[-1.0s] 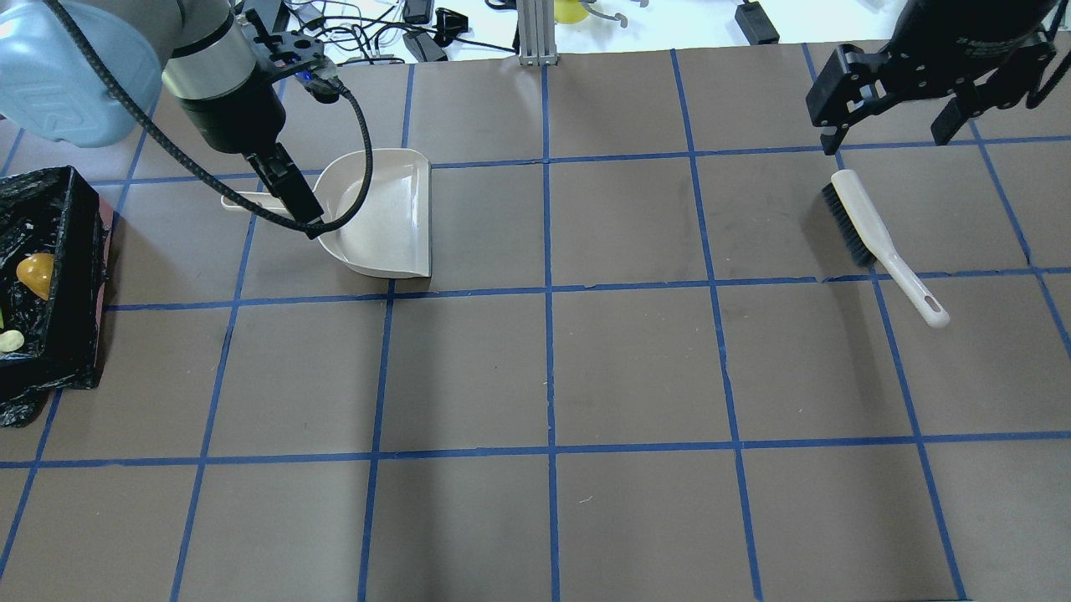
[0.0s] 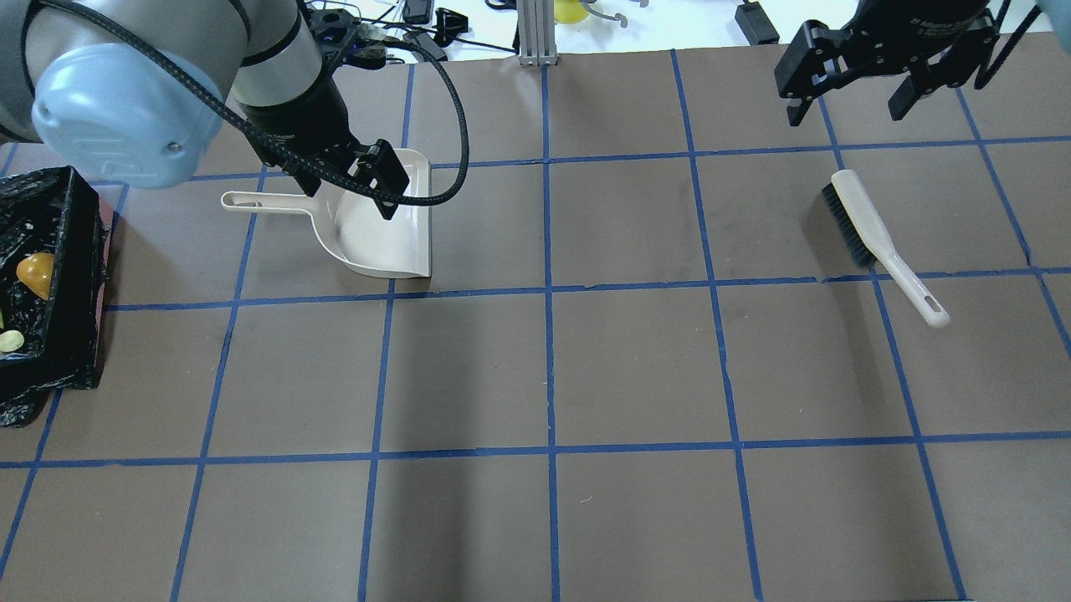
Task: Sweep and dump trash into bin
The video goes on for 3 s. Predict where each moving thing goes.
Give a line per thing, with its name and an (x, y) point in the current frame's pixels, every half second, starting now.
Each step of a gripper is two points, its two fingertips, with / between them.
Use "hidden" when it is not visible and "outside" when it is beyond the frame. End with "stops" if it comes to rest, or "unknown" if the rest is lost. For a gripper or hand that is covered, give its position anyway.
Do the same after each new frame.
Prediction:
robot's left gripper: (320, 195)/(391, 214) (293, 200)/(376, 212) (299, 206)/(381, 216) (300, 217)/(382, 226) (302, 223)/(384, 230) (299, 224)/(382, 232) (296, 213)/(379, 221)

